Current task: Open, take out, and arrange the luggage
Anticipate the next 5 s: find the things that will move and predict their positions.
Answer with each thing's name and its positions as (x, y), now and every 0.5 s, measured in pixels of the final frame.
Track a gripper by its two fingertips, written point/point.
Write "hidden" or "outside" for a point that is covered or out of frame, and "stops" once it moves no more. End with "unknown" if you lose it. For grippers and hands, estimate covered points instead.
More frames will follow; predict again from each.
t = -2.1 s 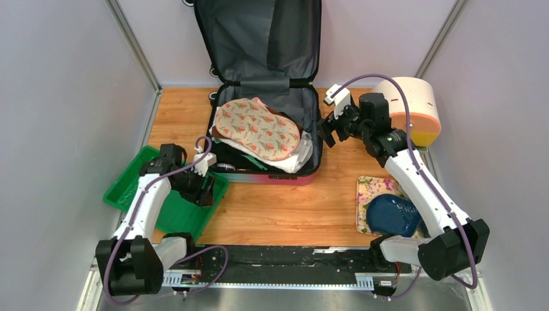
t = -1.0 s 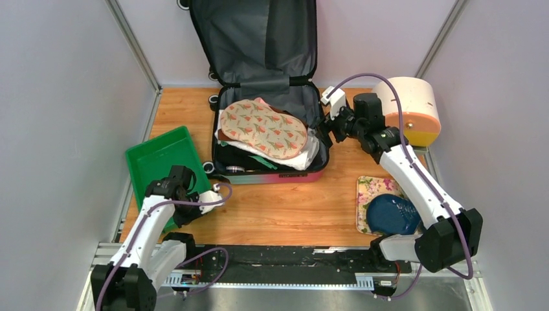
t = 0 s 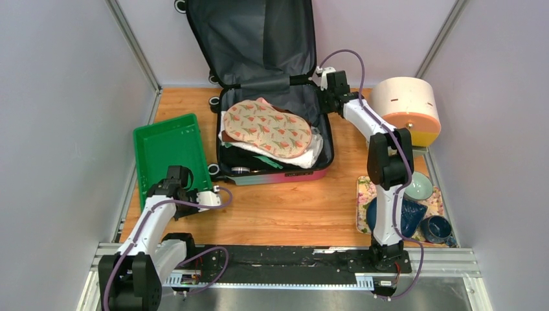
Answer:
green plastic tray: (172, 160) (182, 152) (182, 149) (182, 147) (182, 147) (182, 147) (182, 147) (182, 147) (182, 136) (172, 132) (184, 131)
pink and teal suitcase: (265, 93) (272, 93) (275, 93) (275, 93) (280, 93) (285, 93) stops
floral fabric pouch: (268, 129) (277, 130) (279, 131) (280, 131) (282, 131) stops
brown towel: (267, 125) (276, 126) (278, 127) (279, 128) (281, 128) stops
white towel: (271, 133) (280, 135) (282, 136) (282, 136) (285, 137) stops
black garment: (275, 137) (284, 138) (286, 139) (286, 140) (289, 140) stops
robot's left gripper: (185, 211)/(185, 213) (189, 200)/(190, 201) (188, 151)/(202, 167) (207, 132)/(219, 134) (232, 130)/(232, 130) (223, 122)/(232, 122) (185, 151)/(196, 159) (200, 145)/(214, 146) (207, 144)/(207, 144) (178, 165)/(178, 165) (183, 159)/(183, 159)
robot's right gripper: (323, 108)/(328, 107) (333, 109)/(333, 109) (333, 110)/(334, 110) (334, 111)/(334, 111) (337, 113)/(337, 113) (339, 114)/(347, 114) (334, 104)/(353, 100) (332, 112)/(351, 107) (335, 114)/(354, 108) (333, 115)/(352, 108) (329, 118)/(348, 112)

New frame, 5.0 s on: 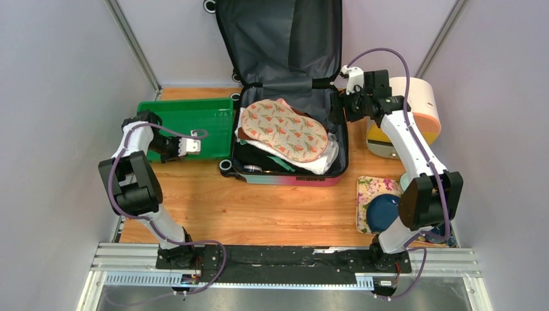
floral fabric pouch: (284, 131) (284, 131) (284, 131) (284, 131) (284, 130) (263, 119) (203, 135) (195, 138) (190, 139) stops
robot's left gripper: (184, 160)/(184, 160) (179, 127)/(189, 146) (222, 109)/(236, 115) (244, 120)/(252, 122) (251, 117)/(251, 117) (226, 109)/(226, 109) (172, 143)/(172, 143) (161, 135)/(177, 132) (215, 119)/(223, 121) (214, 123)/(223, 125) (228, 122)/(238, 125)
robot's right gripper: (329, 119)/(347, 112) (329, 126)/(347, 120) (322, 146)/(338, 146) (314, 146)/(327, 147) (316, 142)/(327, 142) (315, 137)/(327, 136) (313, 135)/(325, 134) (313, 132)/(327, 132) (314, 134)/(330, 137) (311, 140)/(327, 143) (314, 138)/(318, 139)

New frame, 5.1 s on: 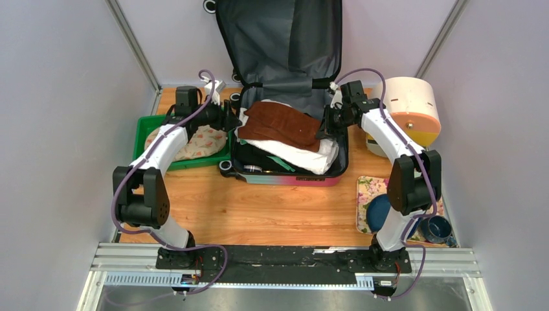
brown towel: (283, 126) (289, 127) (294, 128) (294, 127) (294, 125) (290, 117) (252, 111) (195, 135) (188, 140) stops
robot's left gripper: (233, 120)/(242, 123) (253, 119)/(262, 122) (260, 126)/(269, 126) (267, 119)/(274, 118) (271, 121)/(271, 121) (264, 108)/(264, 108) (219, 107)/(219, 107) (167, 129)/(167, 129) (157, 142)/(165, 141) (164, 107)/(182, 108) (230, 111)/(242, 117)
robot's right gripper: (316, 138)/(316, 138) (331, 139)/(331, 139) (333, 141)/(334, 141) (333, 141)/(334, 141) (333, 141)/(333, 141) (326, 122)/(326, 122) (288, 110)/(288, 110) (224, 130)/(224, 130) (213, 130)/(222, 126) (245, 118)/(259, 111) (314, 159)/(329, 149)

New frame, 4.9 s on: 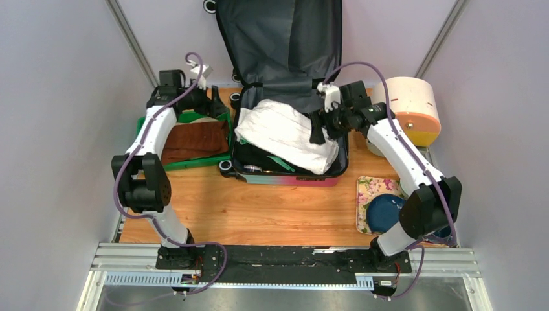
white towel: (287, 137) (286, 136) (286, 136) (288, 131) (293, 127) (297, 122) (286, 110) (264, 92) (233, 82) (191, 111) (183, 107)
robot's left gripper: (215, 105)/(229, 110) (242, 119)/(252, 124) (241, 123)/(251, 128) (235, 109)/(241, 119) (244, 133)/(246, 142) (254, 129)/(257, 140) (254, 122)/(259, 131) (249, 105)/(249, 105) (177, 75)/(177, 75) (139, 113)/(139, 113) (133, 106)/(133, 106)
robot's right gripper: (309, 141)/(325, 134) (313, 170)/(324, 157) (316, 168)/(321, 160) (336, 131)/(336, 131) (342, 124)/(342, 123) (342, 124)/(342, 124) (344, 123)/(344, 123) (341, 111)/(341, 110) (274, 72)/(274, 72) (218, 100)/(218, 100) (217, 88)/(217, 88)

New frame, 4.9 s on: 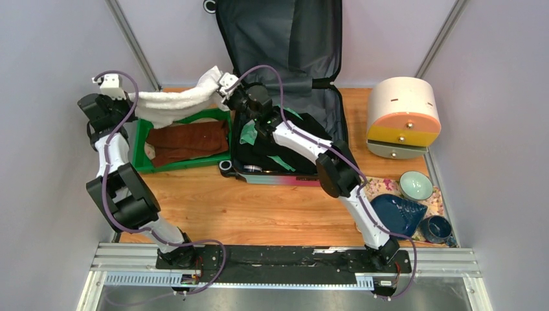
white towel: (182, 101) (186, 124) (185, 134) stops
robot's left gripper: (133, 104)/(133, 104) (154, 146)/(154, 146) (137, 129)/(150, 134) (136, 122)/(149, 125) (199, 126)/(207, 130) (253, 137)/(257, 145) (263, 151)/(266, 163) (267, 142)/(267, 142) (270, 124)/(270, 124) (266, 124)/(266, 124) (263, 119)/(265, 122)
robot's right gripper: (217, 87)/(217, 87) (216, 121)/(216, 120) (221, 150)/(220, 132) (229, 135)/(229, 114) (286, 133)/(292, 124) (303, 165)/(310, 154) (305, 172)/(312, 160) (317, 159)/(317, 159) (306, 155)/(317, 141) (292, 159)/(303, 143) (302, 152)/(302, 152)

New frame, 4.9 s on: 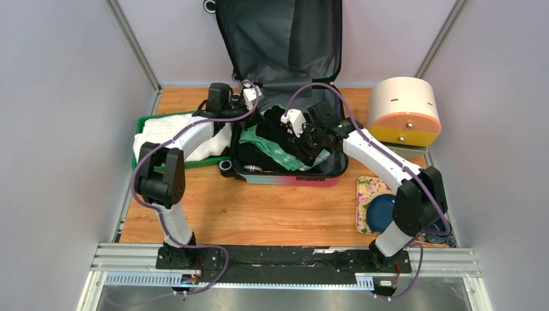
black garment: (289, 136) (289, 136) (289, 135) (290, 132) (262, 102) (232, 77) (246, 72) (261, 67) (274, 48) (283, 109) (286, 141)
robot's left gripper: (265, 120)/(265, 120) (262, 120)/(265, 135) (265, 116)/(269, 132) (270, 125)/(270, 125) (235, 67)/(235, 67) (164, 38)/(164, 38) (189, 69)/(189, 69) (219, 5)/(219, 5) (235, 4)/(235, 4) (241, 132)/(241, 132) (243, 156)/(243, 156)
robot's right gripper: (298, 156)/(301, 152) (304, 150)/(304, 150) (305, 150)/(305, 150) (307, 143)/(308, 143) (290, 73)/(290, 73) (228, 56)/(229, 56) (258, 87)/(258, 87) (292, 29)/(292, 29) (310, 19)/(310, 18) (318, 133)/(318, 132) (319, 163)/(319, 163)

